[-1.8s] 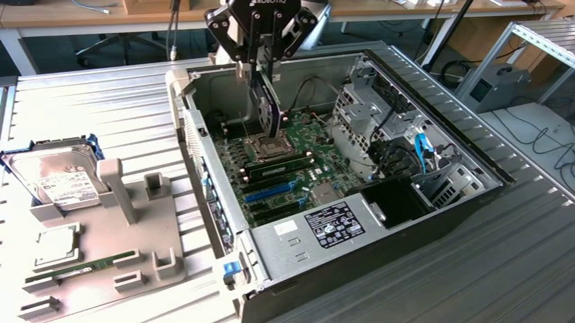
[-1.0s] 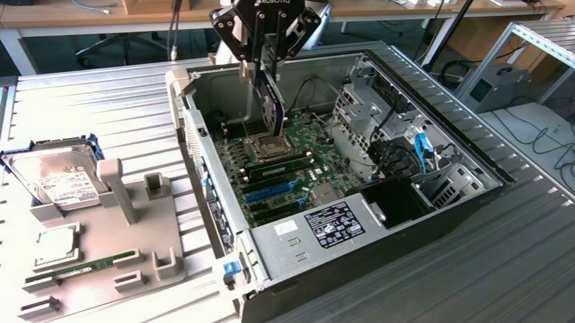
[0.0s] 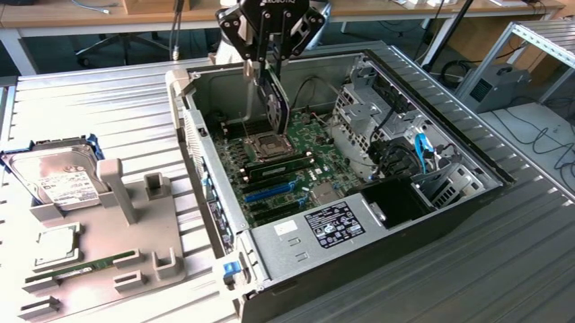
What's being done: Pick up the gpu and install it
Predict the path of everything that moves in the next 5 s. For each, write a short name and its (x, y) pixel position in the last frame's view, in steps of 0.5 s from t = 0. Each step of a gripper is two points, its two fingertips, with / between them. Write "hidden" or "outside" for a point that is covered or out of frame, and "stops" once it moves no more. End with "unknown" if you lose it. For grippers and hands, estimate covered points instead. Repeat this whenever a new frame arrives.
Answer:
graphics card with black fan: (272, 97) (274, 96) (276, 96) (278, 95) (280, 95) (281, 94) (283, 93) (285, 92) (286, 91) stops
gripper: (273, 80)/(262, 81) (276, 79)/(265, 81) (278, 79)/(267, 80) (279, 78)/(269, 79) (281, 78)/(271, 79) (283, 77)/(272, 78) (284, 77)/(274, 78) (286, 76)/(275, 77) (288, 75)/(277, 76) stops

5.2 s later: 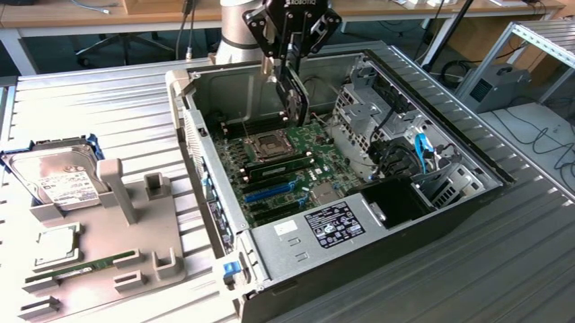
graphics card with black fan: (291, 92) (292, 92) (294, 93) (296, 93) (297, 94) (299, 94) (300, 94) stops
gripper: (292, 76)/(282, 77) (294, 77)/(284, 78) (295, 77)/(285, 78) (297, 78)/(287, 79) (298, 78)/(288, 80) (299, 79)/(289, 80) (302, 80)/(292, 81) (303, 80)/(293, 81) stops

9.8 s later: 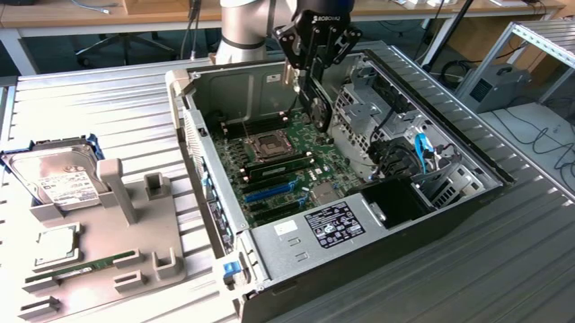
gripper: (315, 86)/(305, 87) (315, 86)/(306, 88) (316, 87)/(307, 88) (316, 88)/(307, 89) (317, 88)/(308, 90) (318, 89)/(309, 91) (320, 95)/(311, 96) stops

